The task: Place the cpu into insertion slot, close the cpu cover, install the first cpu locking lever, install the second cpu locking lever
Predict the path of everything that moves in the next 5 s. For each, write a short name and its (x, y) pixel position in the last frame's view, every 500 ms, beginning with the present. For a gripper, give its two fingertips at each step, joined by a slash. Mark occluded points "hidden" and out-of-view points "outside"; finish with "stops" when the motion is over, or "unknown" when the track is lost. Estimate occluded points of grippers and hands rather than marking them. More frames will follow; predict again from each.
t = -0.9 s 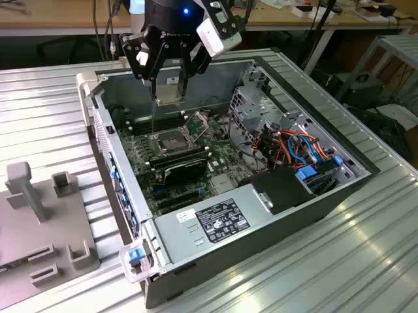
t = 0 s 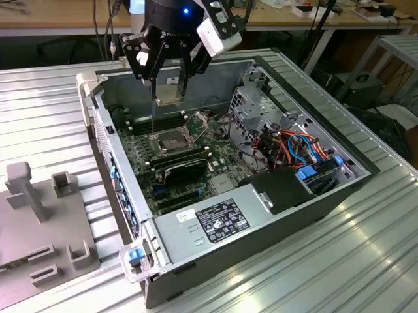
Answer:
gripper: (180, 95)/(155, 98) (183, 94)/(159, 97) (187, 94)/(162, 97) stops

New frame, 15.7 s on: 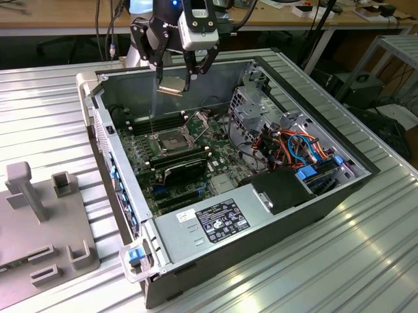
gripper: (185, 90)/(161, 84) (185, 91)/(162, 84) (185, 92)/(162, 84) (184, 93)/(163, 84) (184, 94)/(163, 84) (183, 96)/(164, 85) (182, 97)/(165, 85) (181, 98)/(166, 85) (181, 99)/(166, 86) (182, 99)/(168, 85) (184, 99)/(171, 85)

